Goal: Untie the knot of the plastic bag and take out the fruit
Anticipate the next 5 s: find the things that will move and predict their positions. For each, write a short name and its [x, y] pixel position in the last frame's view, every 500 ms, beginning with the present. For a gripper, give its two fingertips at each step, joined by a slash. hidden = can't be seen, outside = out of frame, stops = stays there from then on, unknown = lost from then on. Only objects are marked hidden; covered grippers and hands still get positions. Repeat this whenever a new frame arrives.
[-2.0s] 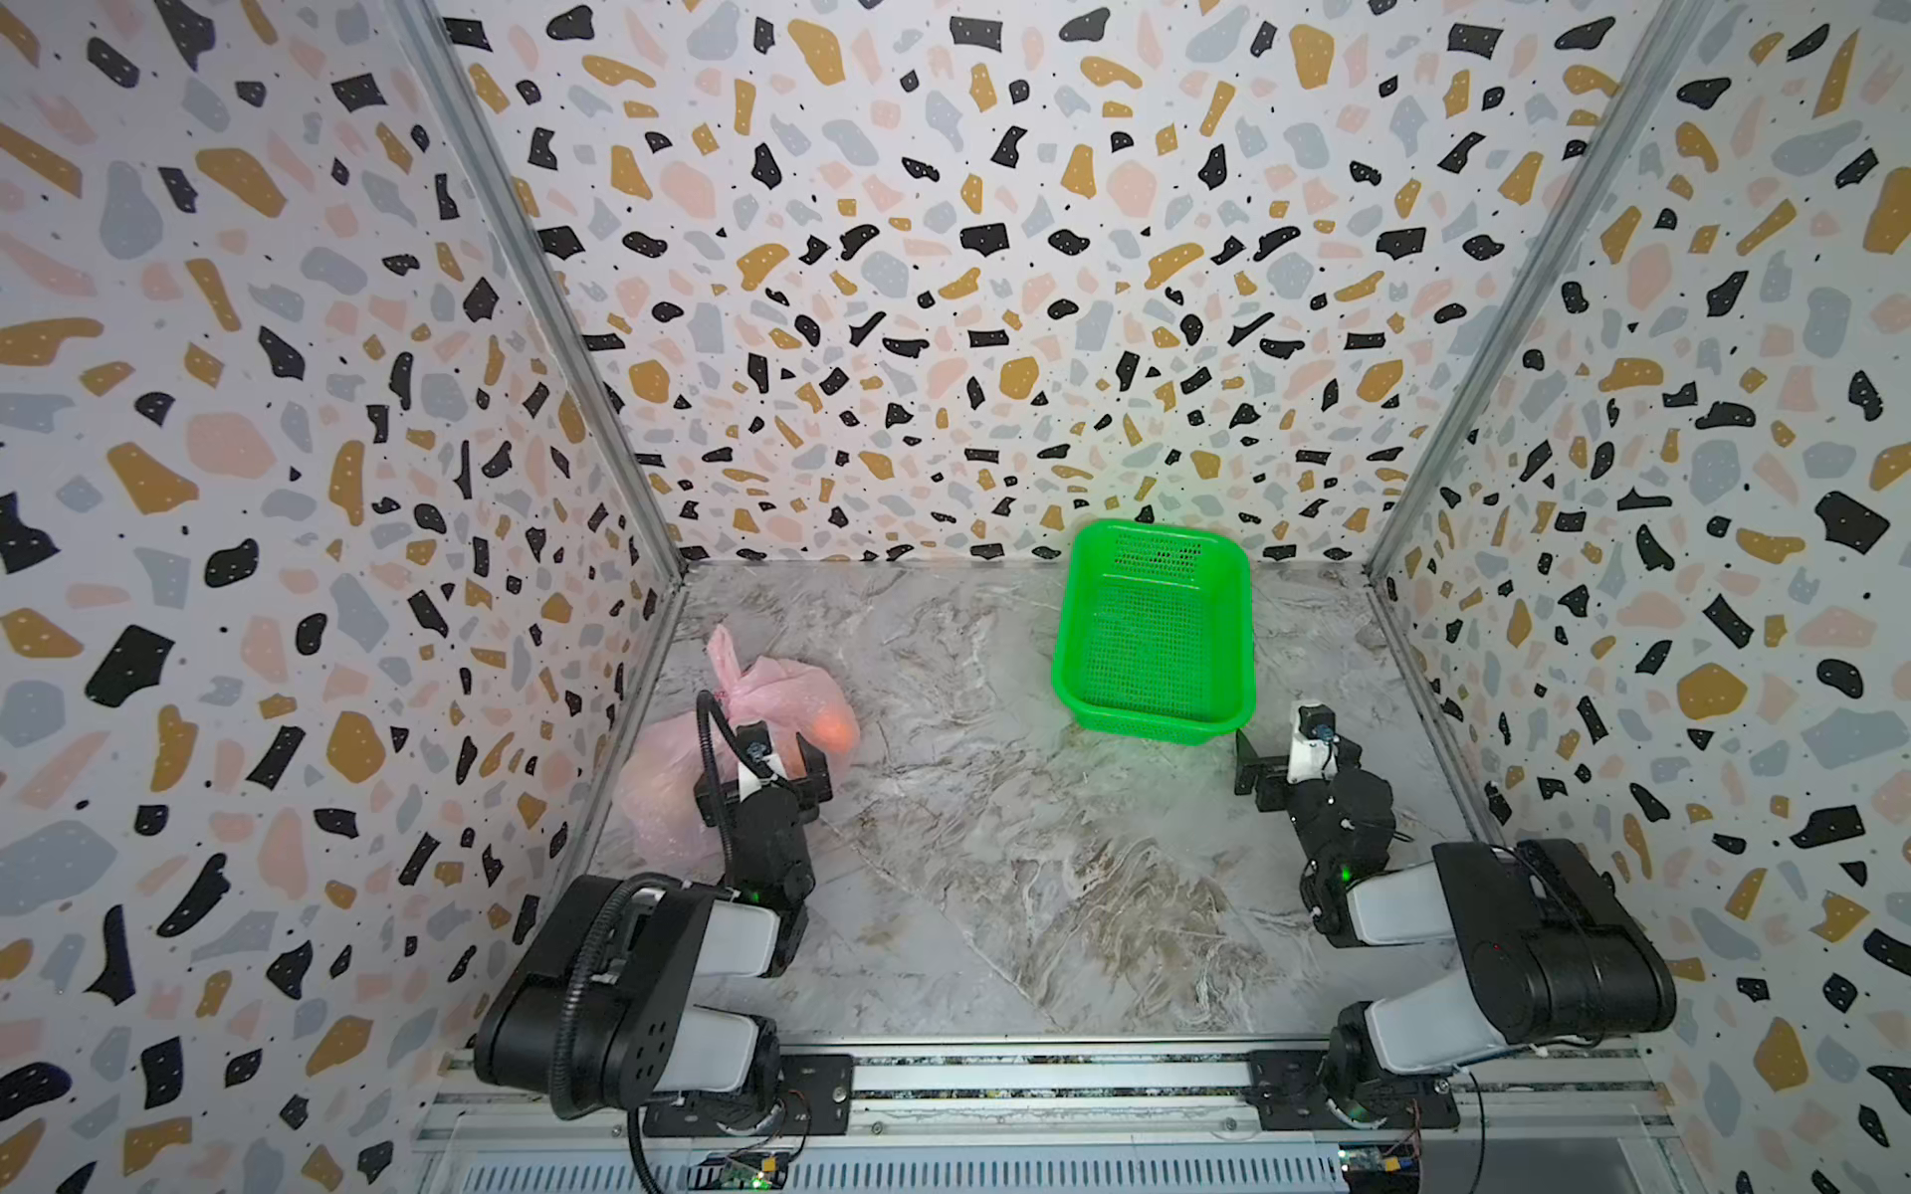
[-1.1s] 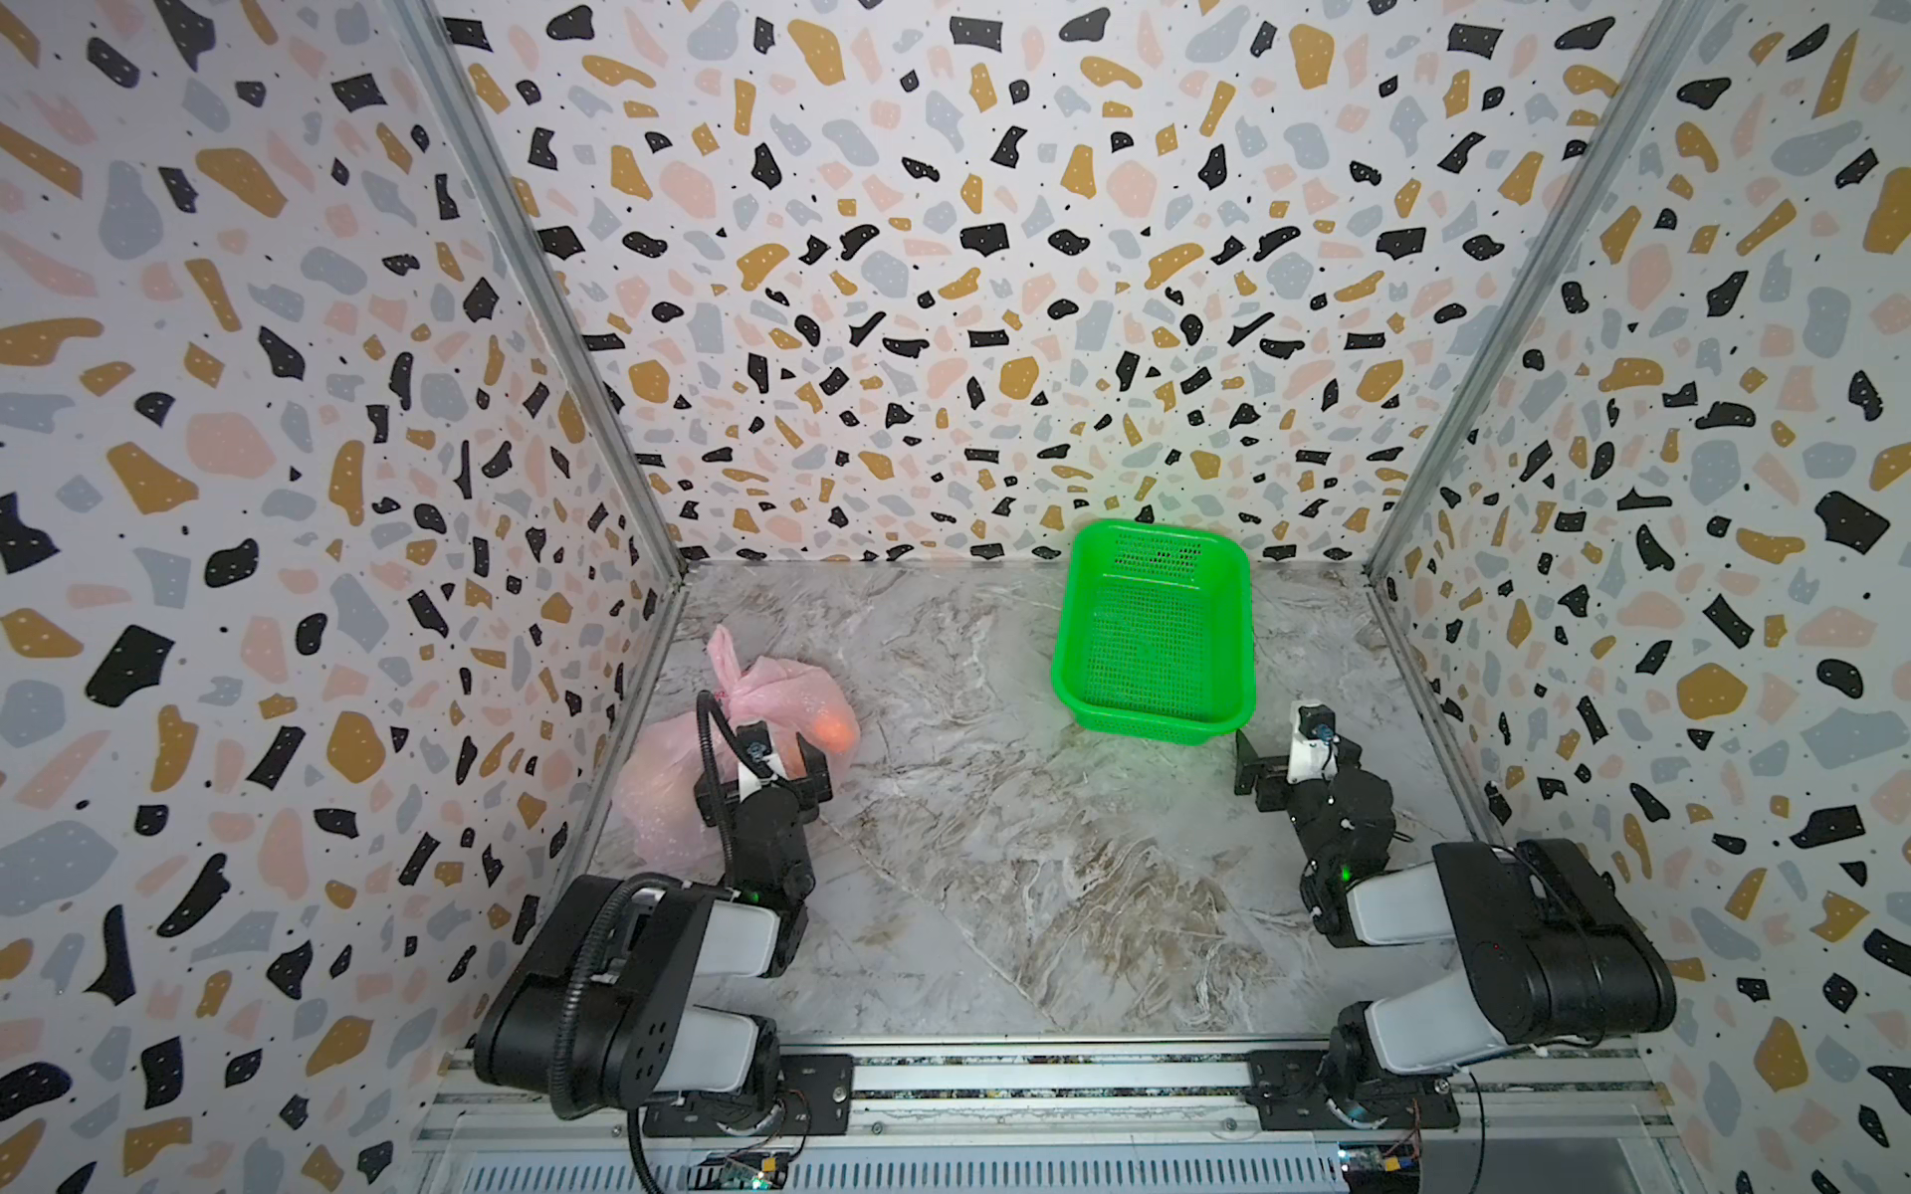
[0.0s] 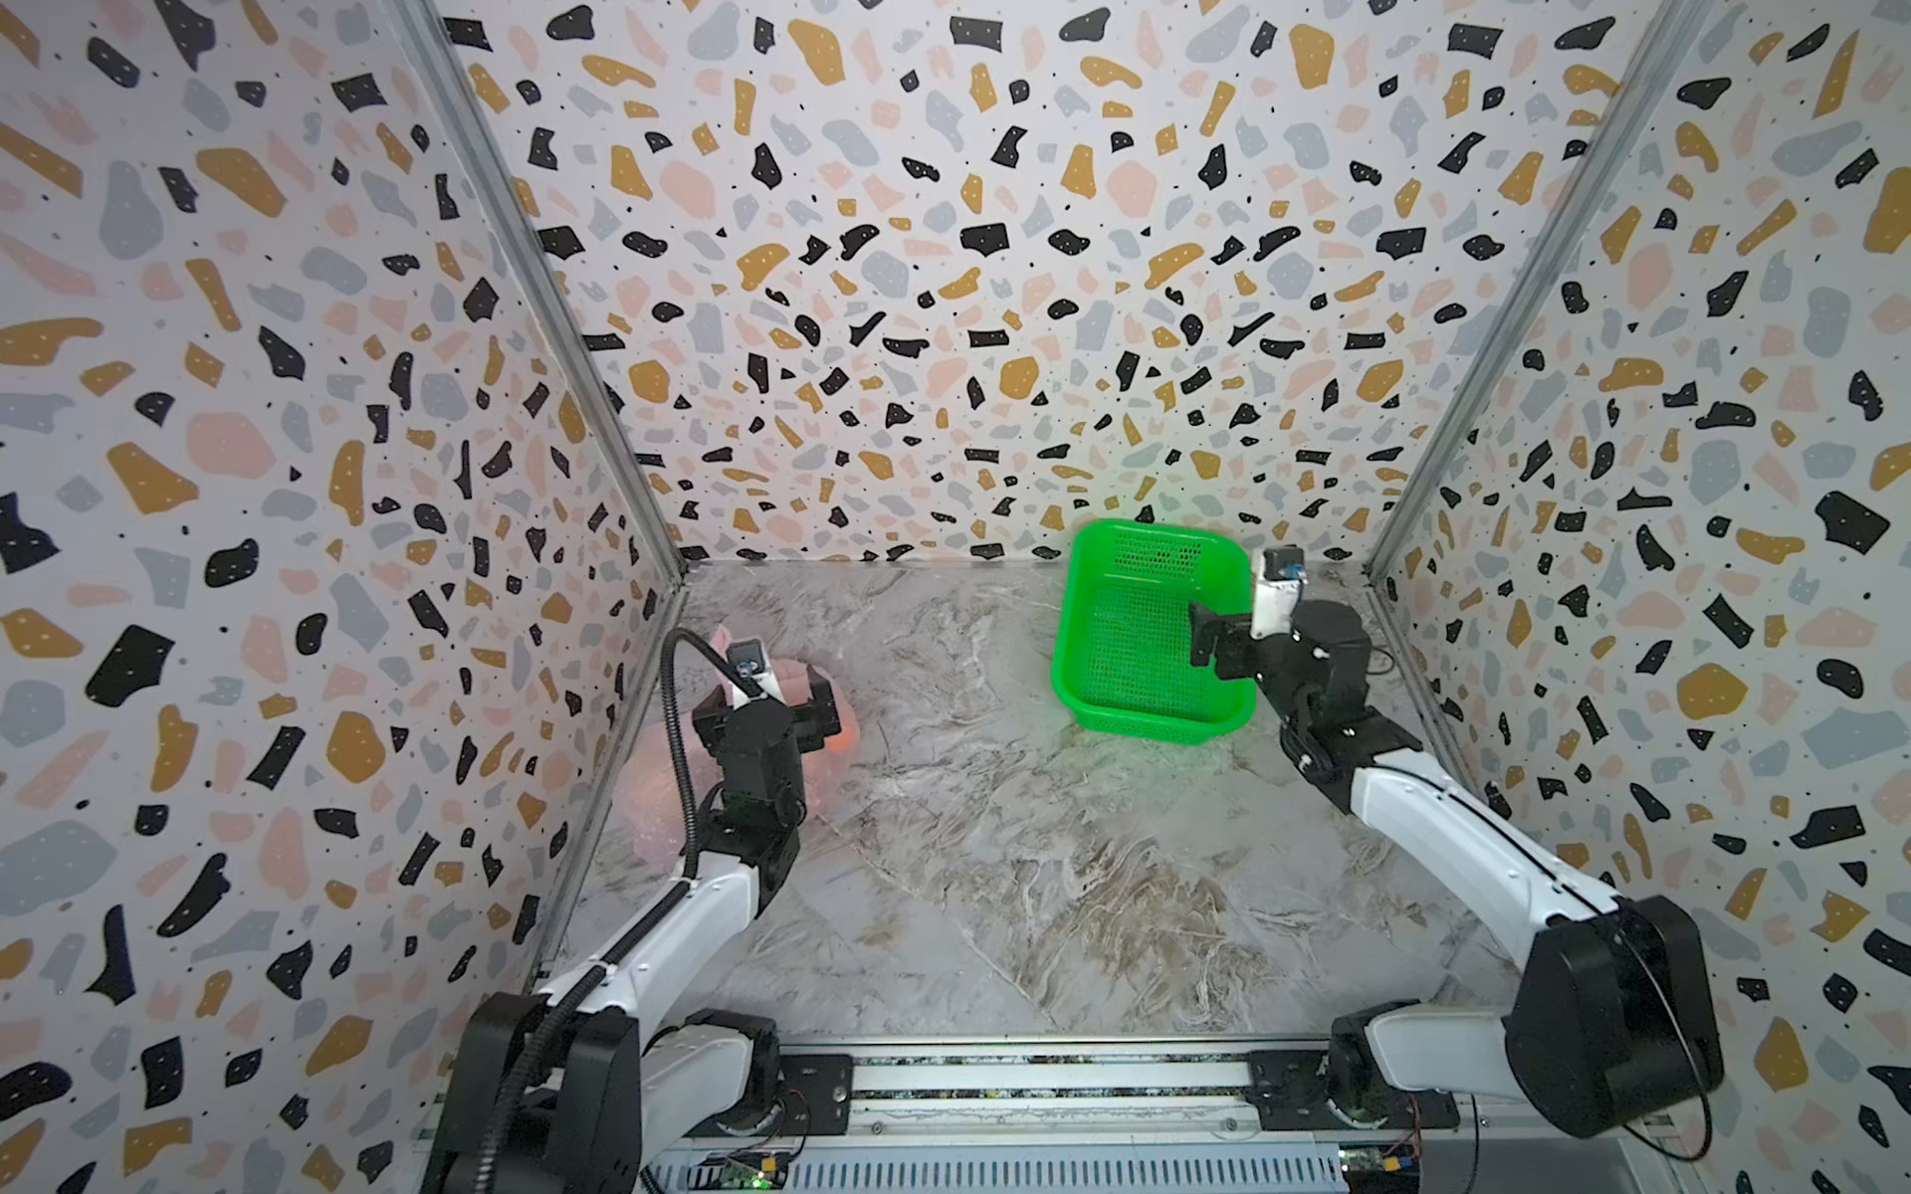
green plastic basket: [1156, 630] [1157, 630] [1162, 630] [1166, 612] [1210, 622] [1275, 639] [1299, 645] stops
robot's left gripper: [725, 689]/[808, 672] [750, 706]/[831, 690] [752, 707]/[833, 691] [752, 707]/[834, 691] [754, 707]/[836, 692] [758, 707]/[840, 692] [757, 712]/[838, 697] [689, 671]/[768, 651] [698, 668]/[767, 661] [714, 703]/[776, 704] [769, 716]/[775, 716]
robot's right gripper: [1187, 605]/[1264, 598] [1030, 629]/[1087, 610] [1039, 652]/[1073, 644] [1069, 650]/[1081, 648] [1123, 659]/[1135, 657] [1199, 693]/[1211, 690] [1191, 705]/[1241, 693] [1148, 675]/[1213, 659] [1113, 693]/[1176, 673] stops

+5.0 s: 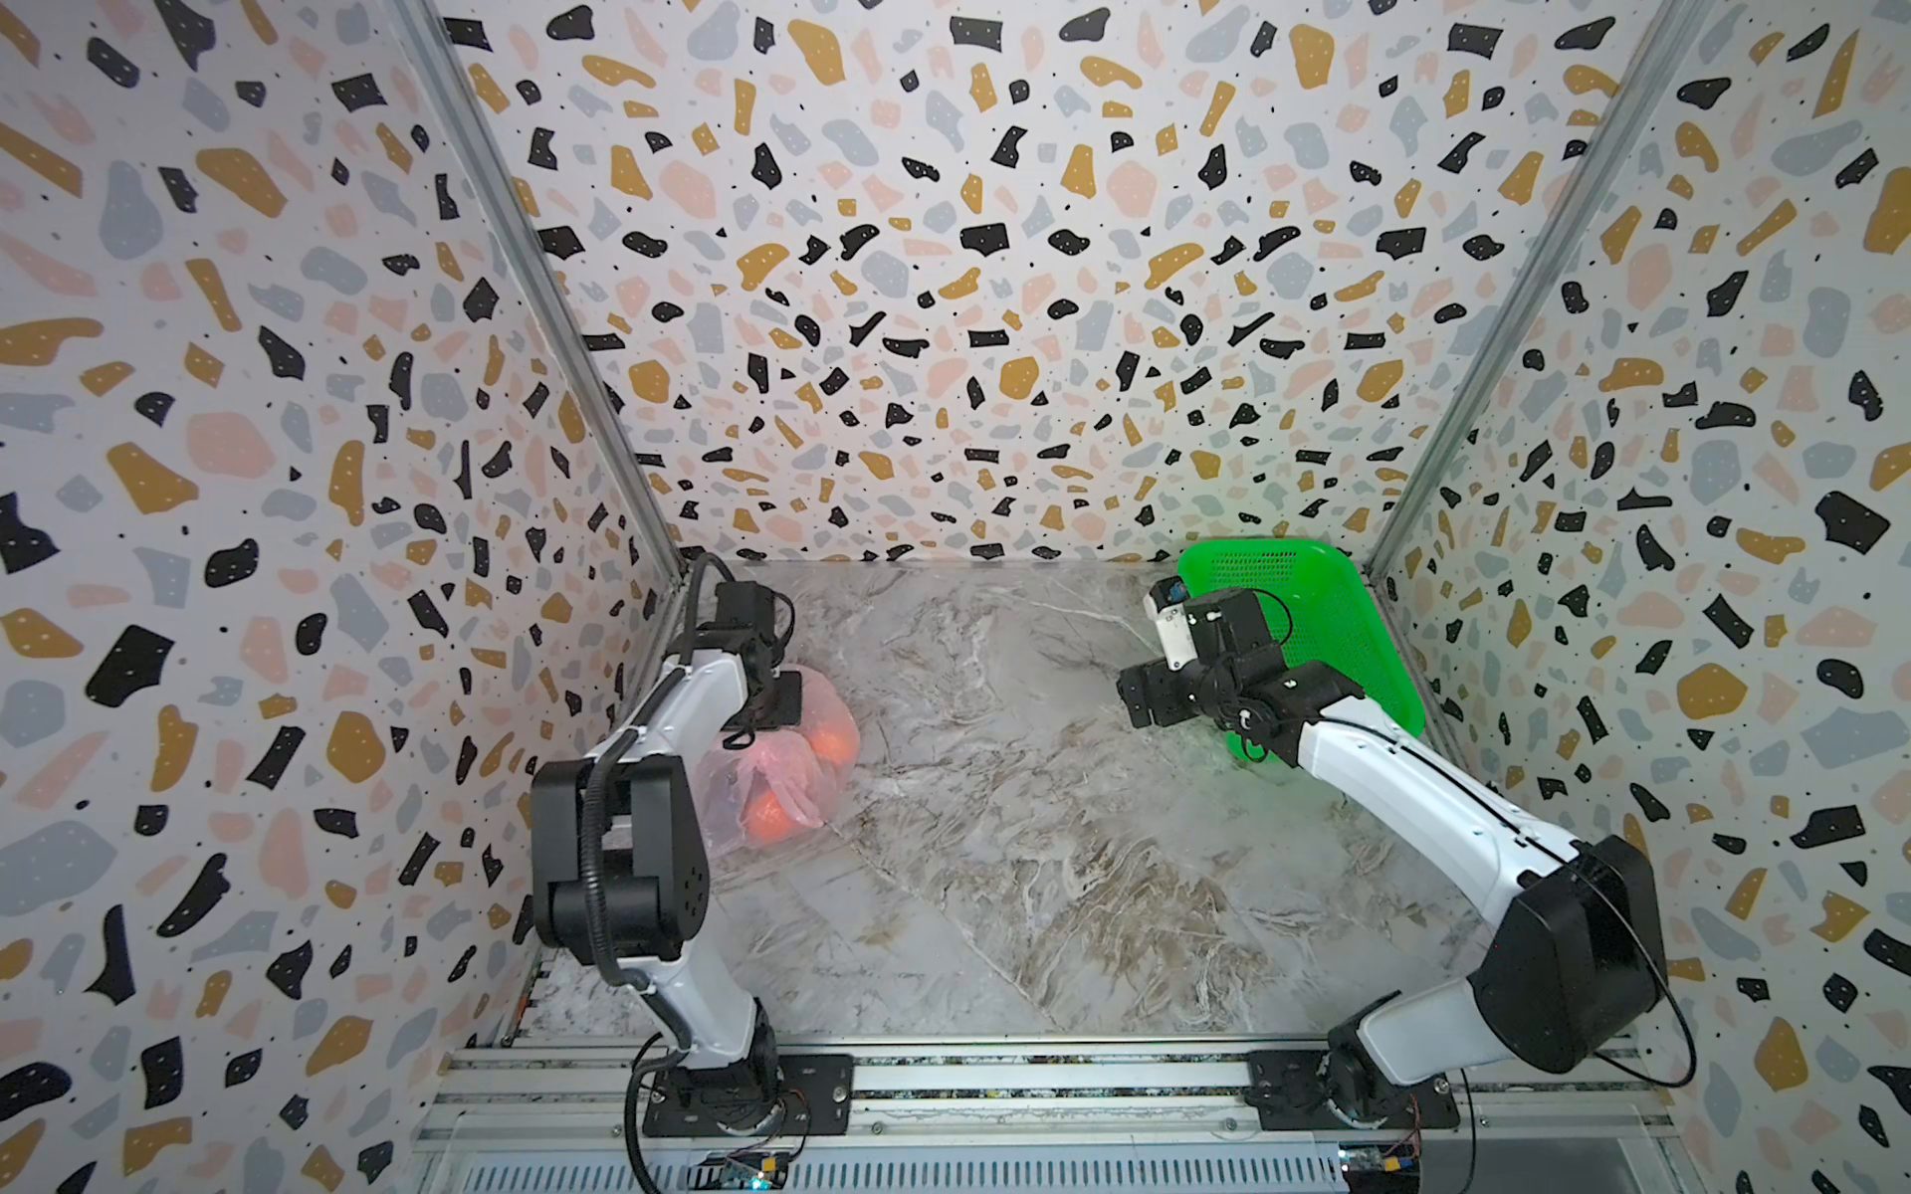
pink plastic bag of fruit: [755, 761] [926, 758] [1021, 797] [1008, 788] [1003, 785] [1006, 783] [1028, 780] [1036, 779] stops
robot's left gripper: [769, 716]/[775, 716] [938, 711]/[940, 711] [1027, 737]/[1074, 756] [902, 680]/[967, 692] [908, 720]/[969, 743] [907, 720]/[977, 754] [933, 723]/[991, 776] [962, 711]/[1005, 771] [998, 718]/[1025, 763] [1017, 738]/[1021, 746] [1006, 730]/[1007, 732]
robot's right gripper: [1120, 686]/[1186, 665] [1135, 687]/[1202, 670] [1164, 693]/[1235, 680] [1077, 756]/[1126, 717] [1046, 790]/[1081, 748] [1056, 761]/[1058, 759] [1082, 749]/[1084, 747] [1091, 756]/[1093, 755] [1094, 755]/[1095, 753] [1097, 751]/[1099, 749] [1111, 742]/[1112, 741]

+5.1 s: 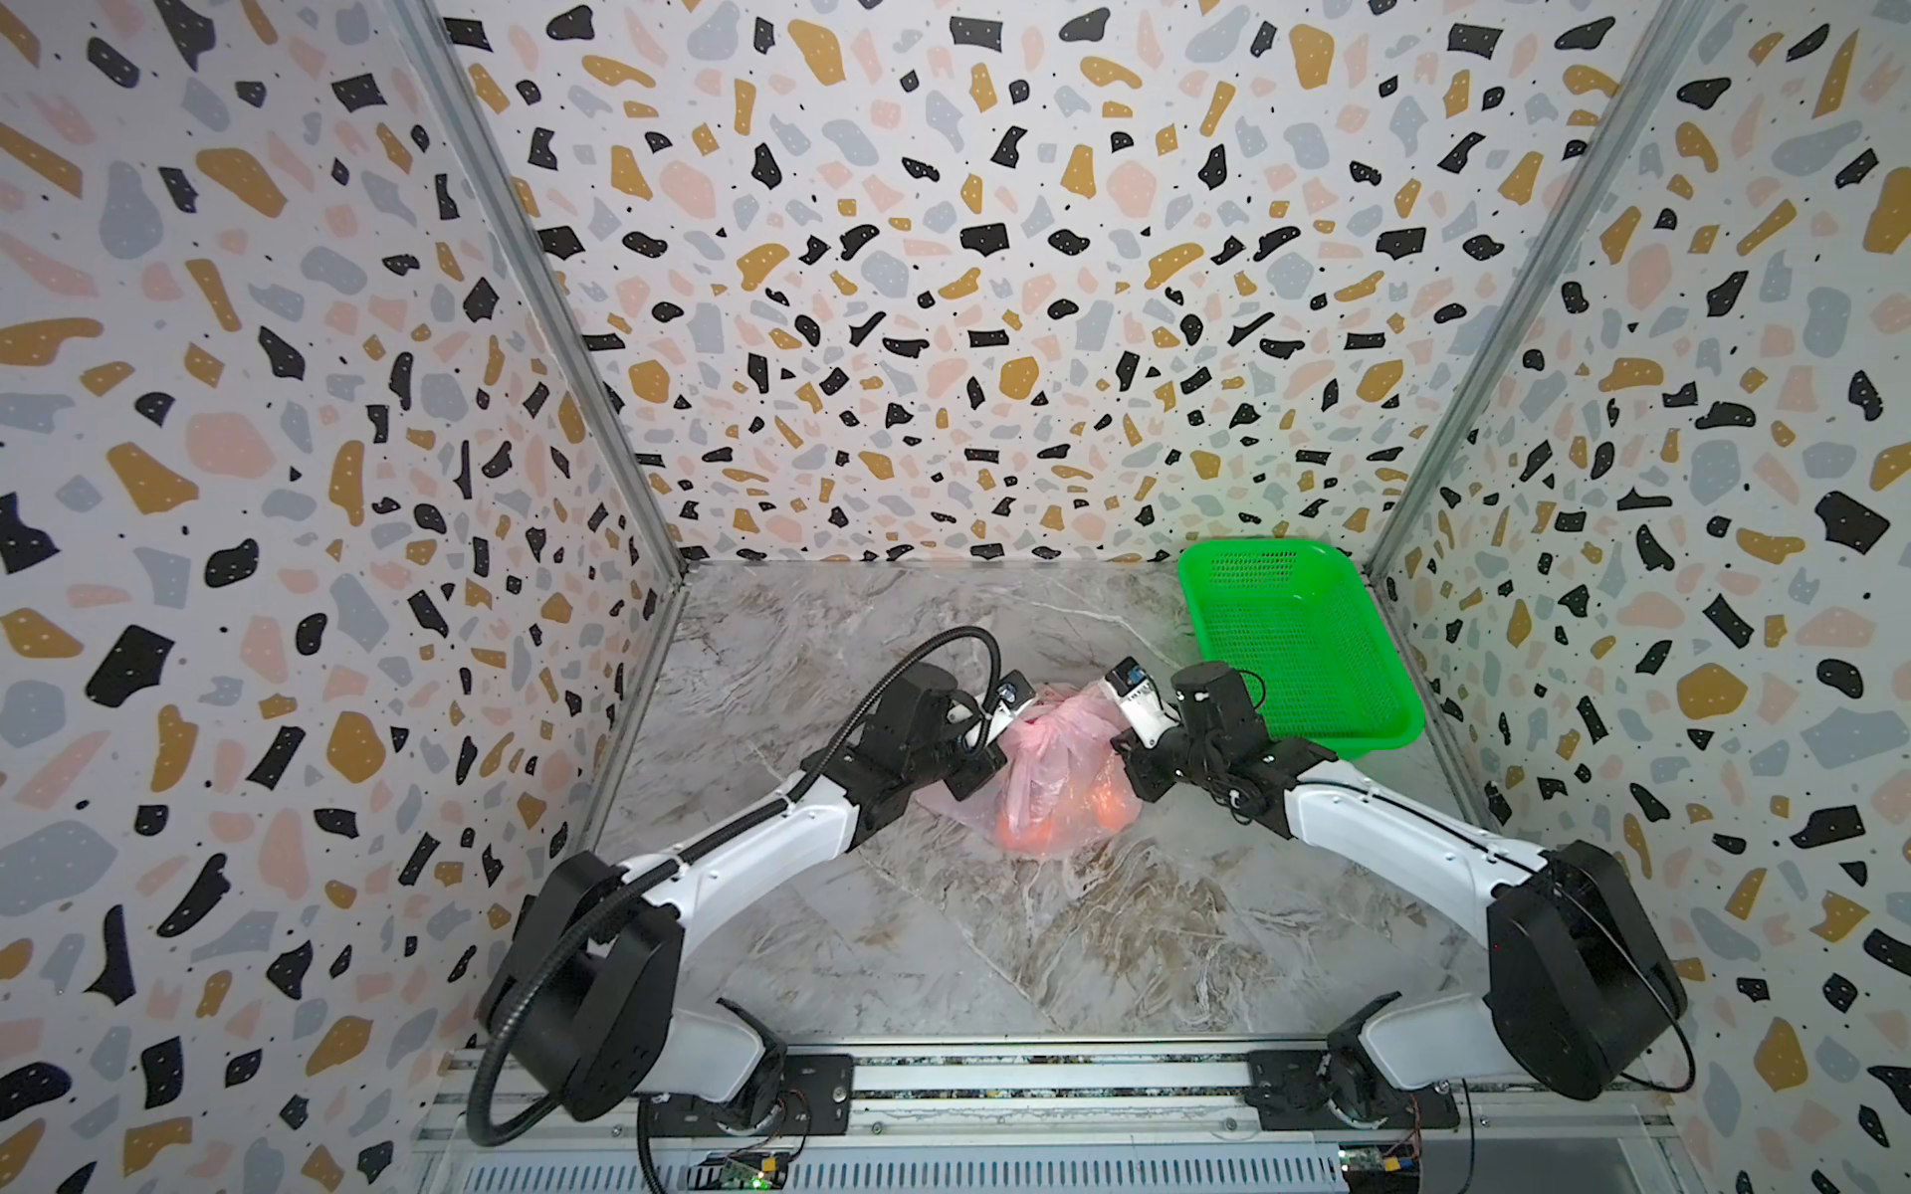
robot's left gripper: [1000, 728]/[1001, 730] [956, 736]/[957, 738] [956, 733]/[957, 734] [964, 735]/[965, 737] [958, 730]/[959, 731] [938, 720]/[939, 721] [913, 719]/[956, 750] [979, 686]/[1045, 757] [1018, 714]/[1039, 736] [1015, 624]/[1017, 625] [1000, 697]/[1002, 698]
robot's right gripper: [1115, 744]/[1117, 742] [1150, 757]/[1152, 756] [1134, 752]/[1181, 729] [1070, 749]/[1097, 716] [1097, 734]/[1098, 733] [1153, 737]/[1154, 736] [1176, 752]/[1178, 752] [1161, 756]/[1163, 755] [1162, 754]/[1164, 753] [1170, 728]/[1172, 728] [1166, 774]/[1197, 764]

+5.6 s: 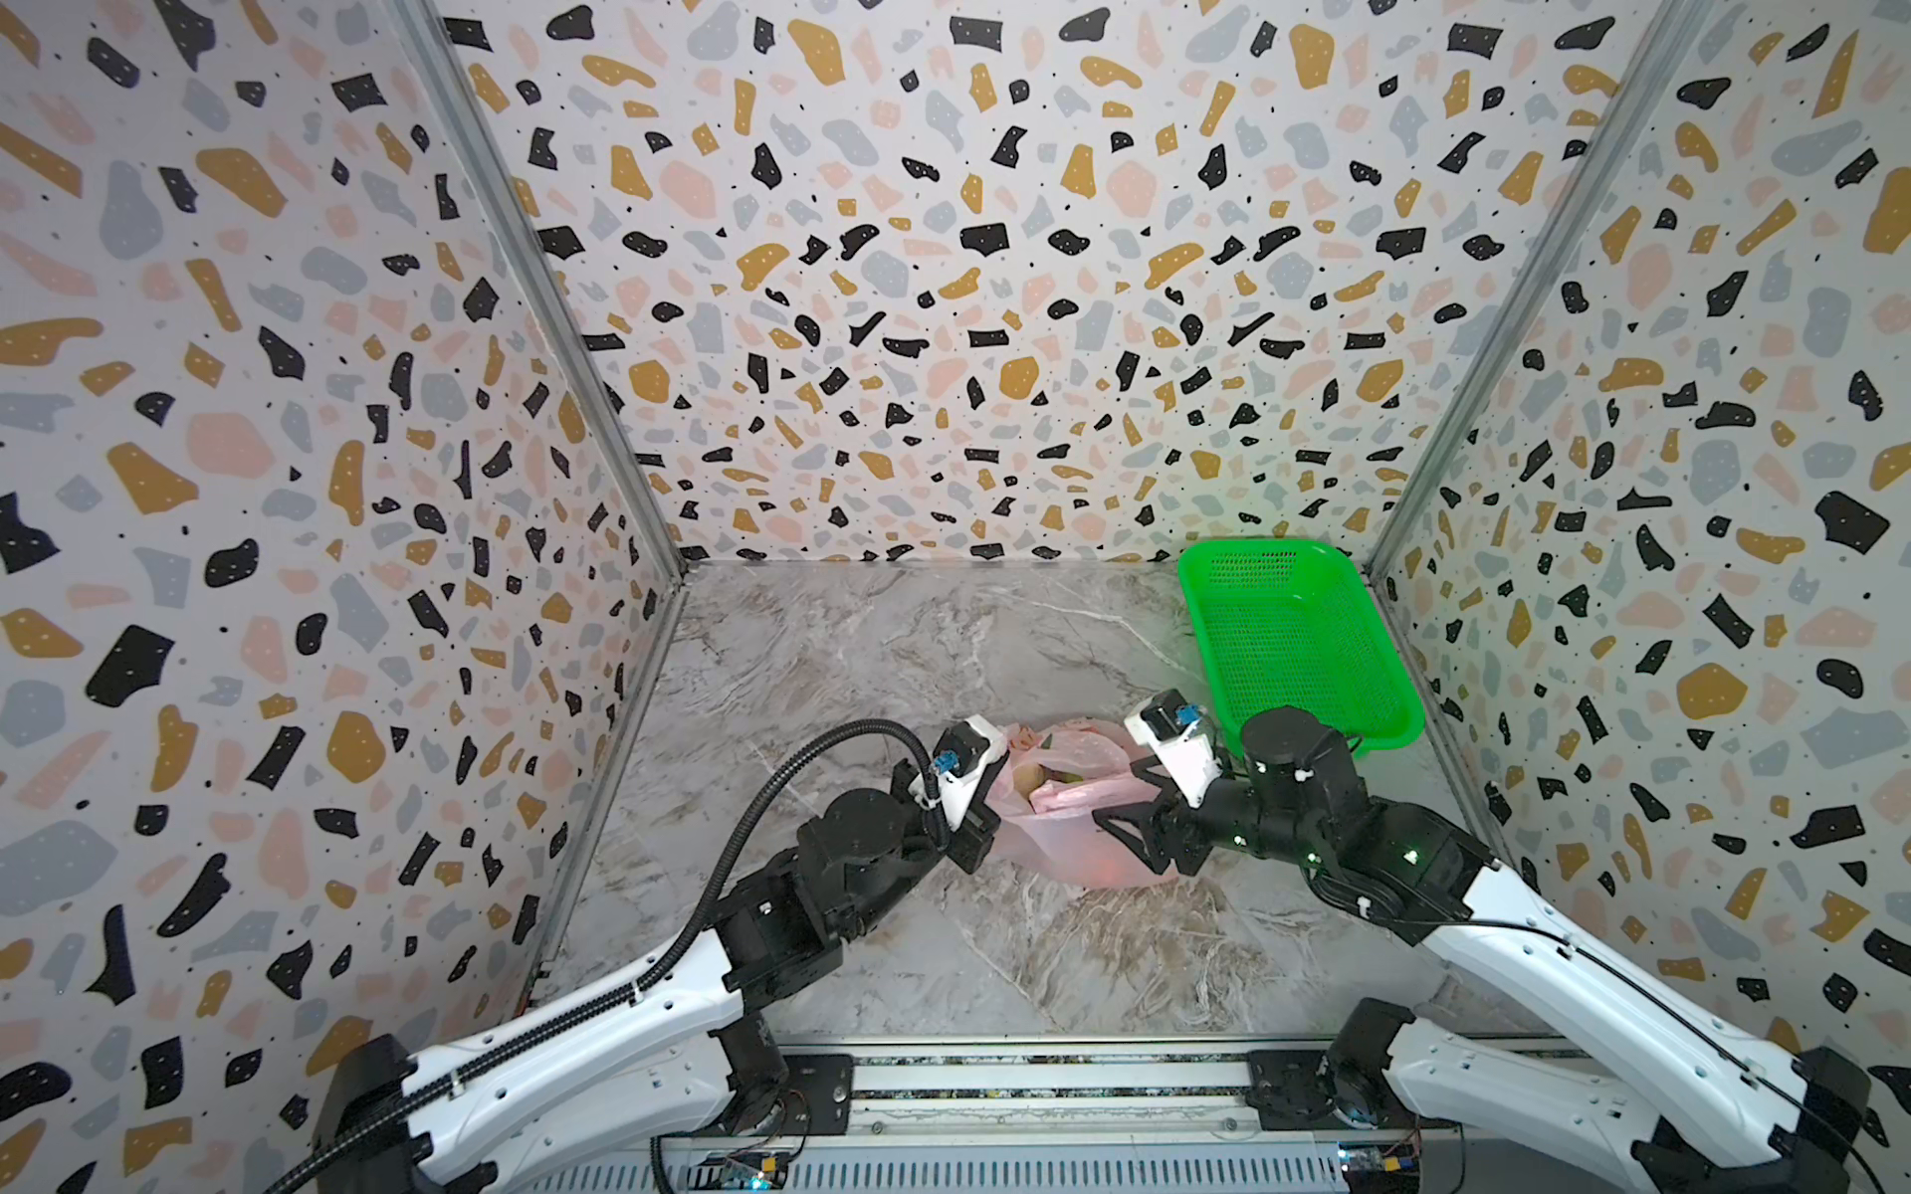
pink plastic bag of fruit: [1081, 803] [1087, 805] [1090, 810] [1090, 811] [1091, 815] [1096, 836] stops
robot's left gripper: [1006, 754]/[1008, 755] [1002, 765]/[1003, 767] [999, 769]/[1001, 771] [987, 779]/[989, 781] [979, 788]/[981, 790] [981, 793]/[983, 794] [975, 802]/[977, 804] stops
robot's right gripper: [1093, 817]/[1129, 772] [1076, 800]/[1106, 754] [1077, 805]/[1105, 755] [1100, 757]/[1102, 755] [1223, 798]/[1225, 798] [1219, 891]/[1221, 892] [1199, 917]/[1201, 918] [1185, 924]/[1221, 937] [1216, 849]/[1270, 867] [1193, 804]/[1257, 804] [1034, 877]/[1075, 855]

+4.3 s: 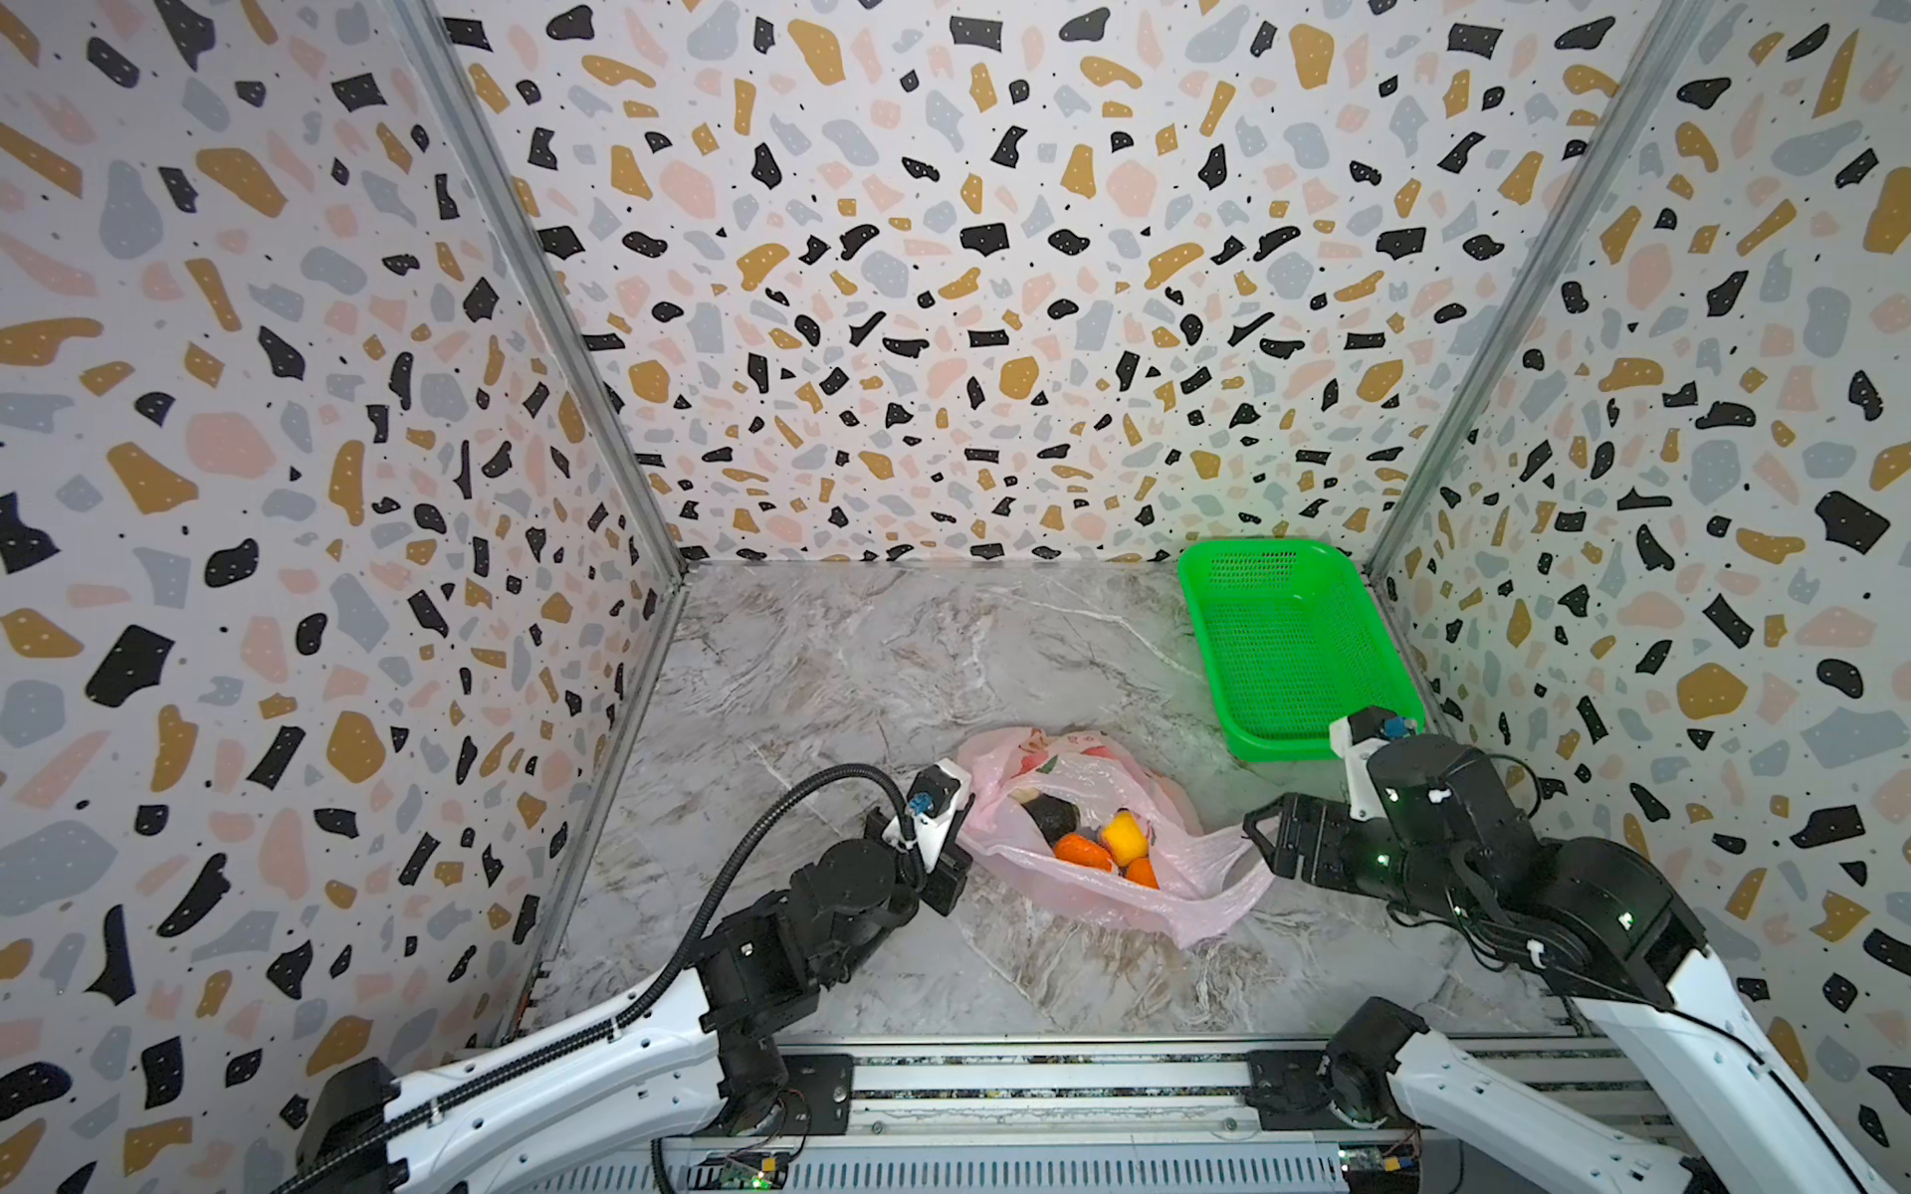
robot's left gripper: [970, 796]/[972, 798] [969, 788]/[971, 790] [954, 808]/[956, 809] [939, 799]/[974, 824] [960, 804]/[977, 816] [961, 809]/[963, 810] [960, 818]/[962, 819] [966, 826]/[968, 827] [949, 814]/[991, 843] [931, 792]/[969, 805] [950, 804]/[981, 816]
robot's right gripper: [1242, 820]/[1311, 834] [1068, 850]/[1116, 829] [1032, 874]/[1073, 855] [1032, 849]/[1073, 834] [1030, 845]/[1070, 831] [1013, 821]/[1052, 806] [995, 842]/[1025, 830] [988, 776]/[1027, 768] stops

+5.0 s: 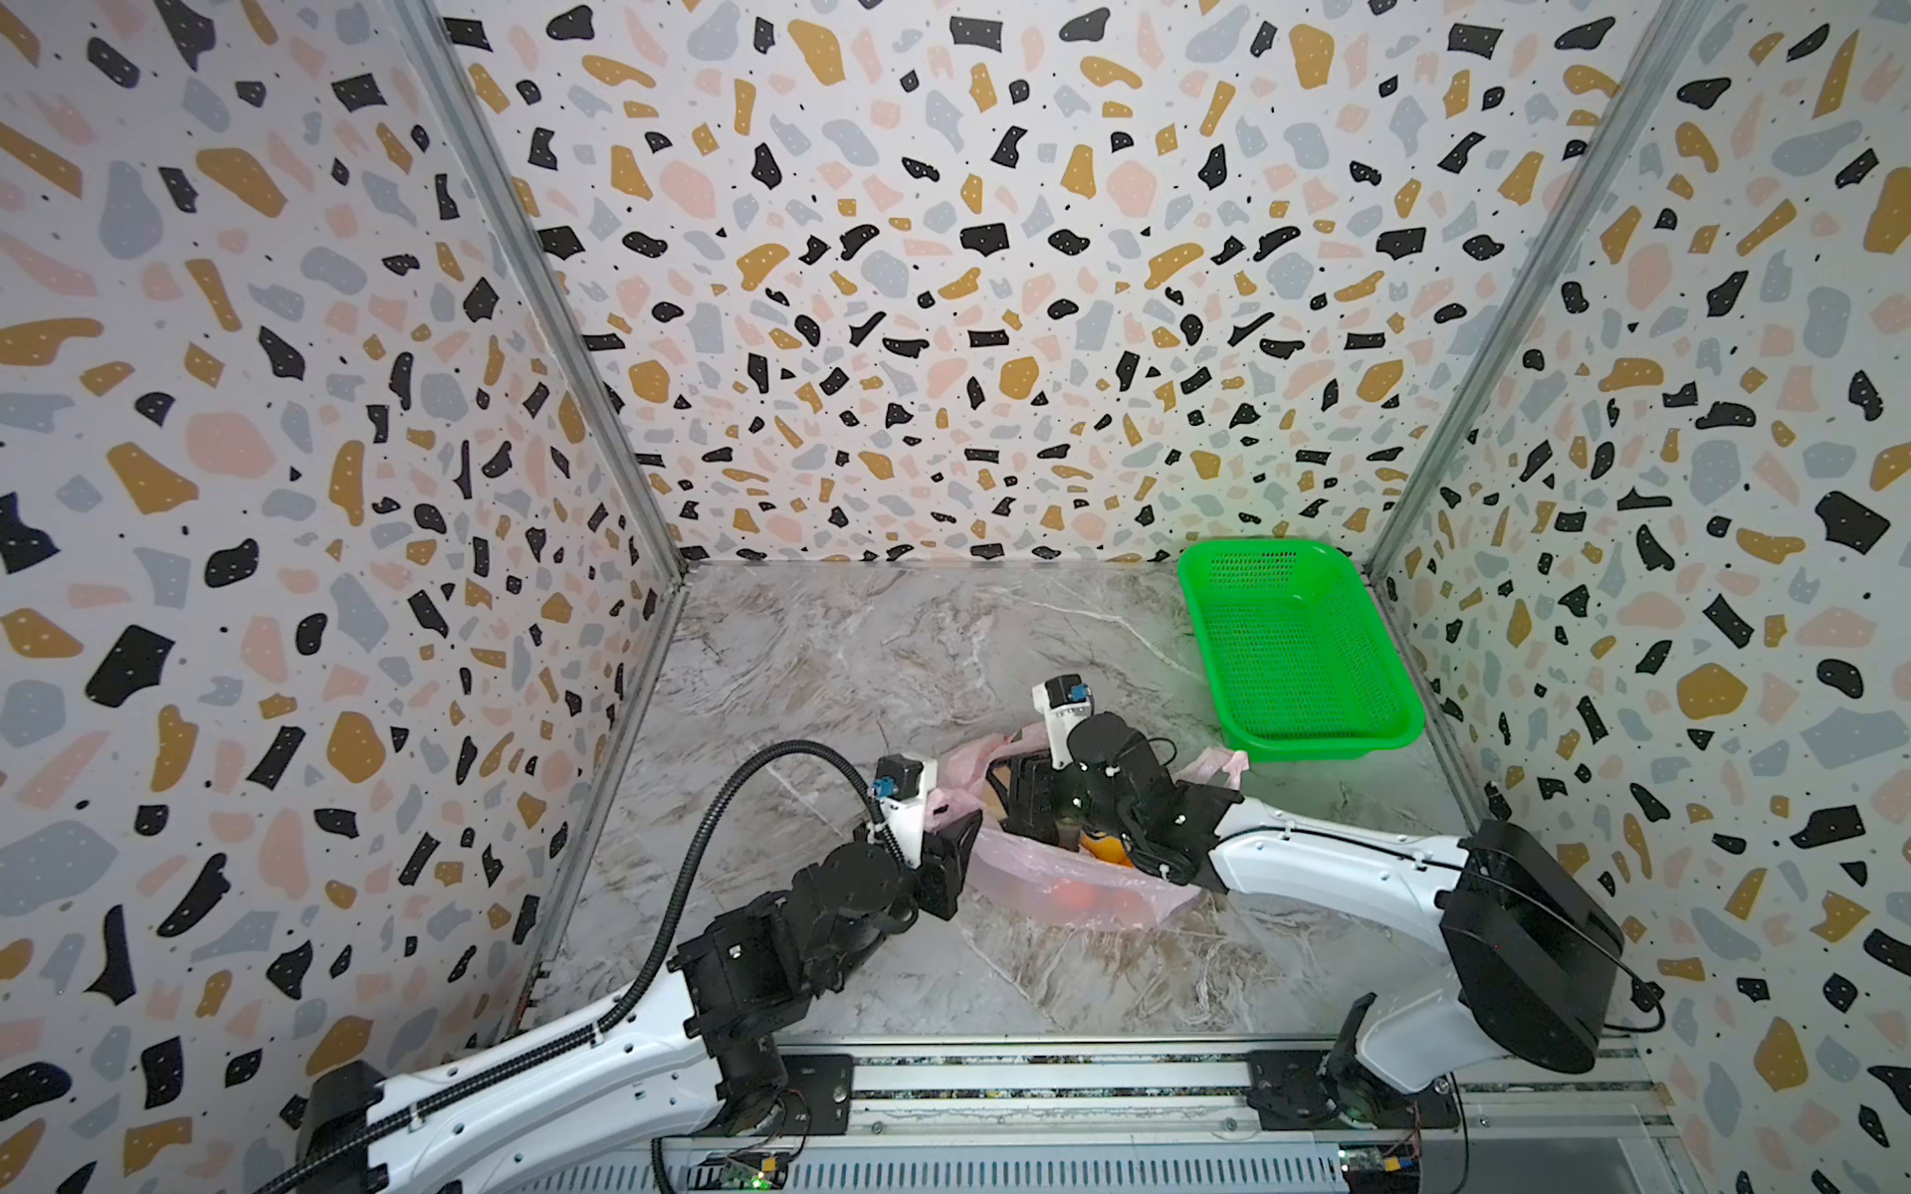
pink plastic bag of fruit: [1078, 833] [1078, 830] [1078, 821] [1076, 828] [1072, 853] [1073, 874] [1076, 883] [1077, 890] [1083, 876] stops
robot's left gripper: [950, 804]/[981, 816] [967, 822]/[969, 823] [964, 836]/[966, 837] [969, 828]/[971, 829] [973, 854]/[975, 855] [968, 866]/[970, 867] [953, 864]/[955, 864] stops
robot's right gripper: [986, 765]/[1026, 758] [992, 755]/[1033, 749] [1022, 720]/[1066, 714] [1041, 833]/[1086, 816] [1064, 958]/[1130, 928] [1027, 891]/[1092, 865] [1014, 921]/[1071, 894] [991, 967]/[1053, 915] [1063, 836]/[1137, 819] [1047, 819]/[1120, 795] [1033, 804]/[1107, 778]

